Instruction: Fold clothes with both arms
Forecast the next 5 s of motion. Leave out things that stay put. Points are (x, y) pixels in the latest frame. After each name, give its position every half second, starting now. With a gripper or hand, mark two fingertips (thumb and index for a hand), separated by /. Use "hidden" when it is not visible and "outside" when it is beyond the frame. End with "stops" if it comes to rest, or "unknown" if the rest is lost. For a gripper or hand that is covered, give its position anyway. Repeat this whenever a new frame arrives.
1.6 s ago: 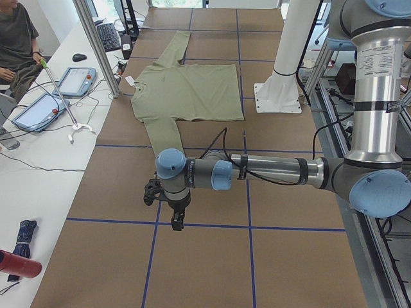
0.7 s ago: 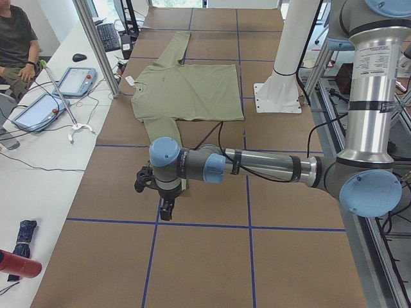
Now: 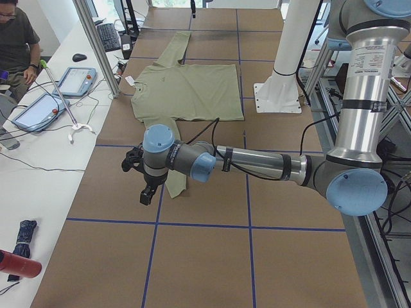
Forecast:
hand on the left: (6, 78)/(4, 81) (18, 72)/(19, 76) (30, 65)/(34, 70) (36, 63)/(41, 67) (35, 65)/(41, 67) (35, 64)/(41, 66) (31, 55)/(36, 54) (30, 51)/(35, 51) (32, 56)/(38, 58) (35, 60)/(41, 65) (36, 63)/(42, 67)
hand on the right: (25, 77)/(28, 83) (32, 70)/(34, 75) (38, 62)/(41, 67) (41, 59)/(44, 63) (41, 59)/(44, 63) (41, 59)/(44, 63) (38, 57)/(41, 62) (36, 57)/(40, 62) (38, 59)/(41, 64) (39, 62)/(42, 65) (42, 61)/(45, 64)
robot's right gripper: (195, 18)/(194, 14) (186, 27)/(184, 22) (187, 31)/(186, 26) (187, 33)/(185, 27) (187, 34)/(186, 29) (188, 34)/(187, 29) (188, 34)/(187, 32) (186, 32)/(186, 32) (180, 31)/(180, 31) (173, 40)/(173, 40) (166, 53)/(166, 53)

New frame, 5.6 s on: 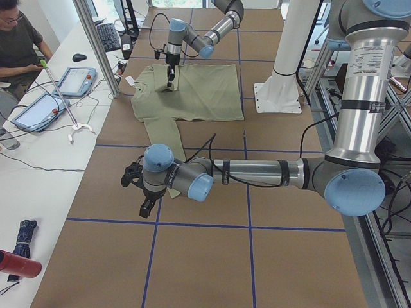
hand on the left: (37, 65)/(42, 68) (38, 63)/(43, 67) (38, 61)/(43, 66) (34, 64)/(38, 73) (26, 67)/(30, 76) (16, 70)/(19, 78) (10, 73)/(12, 81) (12, 76)/(14, 83) (14, 80)/(16, 86) (19, 80)/(22, 84) (26, 78)/(28, 83)
hand on the right: (46, 60)/(48, 62) (45, 59)/(47, 62) (43, 59)/(46, 62) (40, 61)/(42, 65) (30, 63)/(33, 68) (18, 66)/(21, 72) (9, 68)/(13, 75) (9, 69)/(13, 76) (8, 69)/(12, 76) (16, 68)/(20, 74) (26, 67)/(30, 72)
robot's left gripper: (147, 213)/(158, 194) (148, 214)/(159, 194) (148, 214)/(158, 194) (147, 213)/(158, 194) (148, 205)/(157, 185) (167, 192)/(170, 174) (175, 191)/(173, 173) (178, 196)/(175, 180) (179, 197)/(177, 181) (179, 195)/(178, 186) (179, 192)/(178, 186)
robot's right gripper: (169, 85)/(169, 85) (176, 99)/(176, 98) (181, 105)/(180, 104) (186, 111)/(184, 106) (184, 105)/(182, 97) (183, 80)/(183, 72) (182, 57)/(181, 49) (184, 49)/(183, 42) stops

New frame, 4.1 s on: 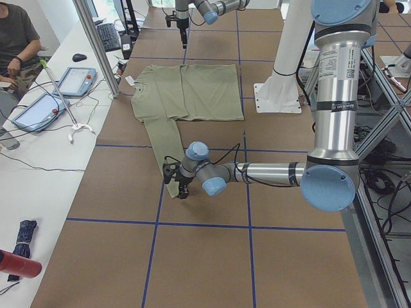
olive green long-sleeve shirt: (182, 102) (182, 102) (182, 102) (182, 102) (182, 100) (183, 99) (184, 96) (186, 94) stops
hand on the left: (14, 81)/(17, 86) (21, 79)/(23, 84) (27, 78)/(29, 82) (33, 76)/(35, 80) stops
hand on the right: (8, 69)/(12, 76) (18, 68)/(22, 74) (28, 67)/(32, 71) (38, 65)/(42, 69) stops
robot's left gripper: (179, 197)/(177, 182) (179, 194)/(178, 186) (179, 191)/(178, 187) (179, 186)/(179, 185) (173, 156)/(173, 155) (161, 121)/(161, 120) (153, 83)/(153, 82) (175, 60)/(175, 59) (178, 65)/(177, 65) (193, 61)/(193, 60) (194, 69)/(189, 58)
robot's right gripper: (185, 49)/(183, 42) (185, 49)/(183, 42) (185, 49)/(184, 42) (186, 48)/(185, 41) (192, 44)/(190, 37) (196, 40)/(195, 33) stops

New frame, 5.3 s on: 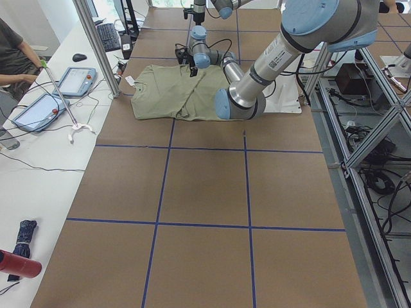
robot's left gripper: (191, 76)/(187, 65) (194, 92)/(192, 80) (200, 96)/(200, 83) (201, 95)/(200, 82) (201, 95)/(200, 82) (201, 97)/(200, 83) (201, 98)/(200, 84) (209, 104)/(206, 91) (236, 113)/(231, 101) (241, 121)/(236, 111) (240, 120)/(237, 114)
robot's right gripper: (198, 41)/(197, 35) (211, 56)/(211, 50) (228, 65)/(228, 59) (233, 66)/(233, 60) (234, 68)/(234, 62) (234, 68)/(234, 64) (234, 67)/(234, 66) (234, 65)/(234, 65) stops

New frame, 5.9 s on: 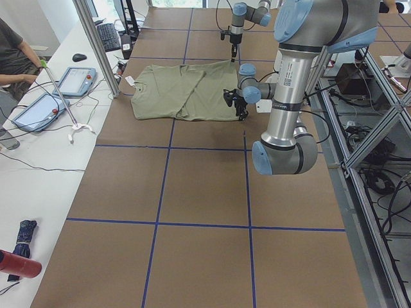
olive green long-sleeve shirt: (187, 92) (187, 91) (188, 89) (197, 91) (207, 92) (201, 94) (194, 96) (188, 98) stops
hand on the left: (33, 76)/(35, 80) (33, 76)/(35, 80) (33, 76)/(35, 80) (34, 75)/(36, 79) (35, 73)/(37, 78) (33, 77)/(33, 82) (30, 80)/(29, 87) (29, 83)/(26, 90) (30, 80)/(30, 87) (34, 77)/(34, 82) (37, 74)/(39, 76)
hand on the right: (39, 65)/(42, 69) (39, 65)/(42, 69) (39, 65)/(42, 69) (40, 63)/(43, 66) (42, 60)/(45, 63) (45, 56)/(48, 60) (48, 53)/(50, 57) (50, 50)/(52, 54) (50, 51)/(54, 53) (48, 55)/(52, 57) (46, 59)/(50, 61)
robot's left gripper: (240, 121)/(237, 116) (239, 118)/(239, 117) (242, 109)/(242, 109) (258, 97)/(258, 96) (264, 94)/(264, 94) (238, 94)/(238, 93) (208, 95)/(208, 95) (187, 103)/(187, 103) (174, 115)/(174, 115) (169, 116)/(169, 116) (163, 118)/(163, 118)
robot's right gripper: (233, 62)/(233, 62) (232, 62)/(232, 62) (234, 59)/(234, 58) (245, 50)/(245, 50) (249, 43)/(249, 43) (228, 46)/(228, 46) (203, 48)/(203, 48) (186, 53)/(187, 52) (180, 56)/(180, 56) (174, 59)/(174, 59) (171, 59)/(171, 58)

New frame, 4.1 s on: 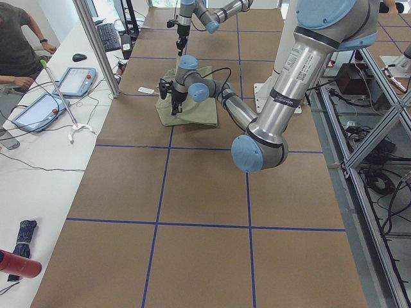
hand on the left: (31, 80)/(30, 86) (34, 77)/(35, 81) (38, 74)/(40, 75) stops
hand on the right: (49, 51)/(55, 53) (48, 55)/(52, 58) (46, 60)/(49, 62) stops
robot's left gripper: (172, 116)/(172, 115) (168, 116)/(168, 116) (163, 119)/(163, 118) (162, 119)/(162, 119) (162, 119)/(162, 117) (164, 122)/(161, 110) (164, 118)/(162, 106) (165, 116)/(162, 104) (165, 116)/(162, 104) stops
robot's right gripper: (179, 56)/(179, 56) (174, 59)/(174, 59) (170, 58)/(171, 58) (169, 59)/(169, 58) (171, 63)/(171, 62) (171, 63)/(175, 60) (190, 65)/(193, 61) (202, 67)/(204, 62) (205, 70)/(206, 65) (207, 70)/(207, 69) (209, 67)/(209, 67)

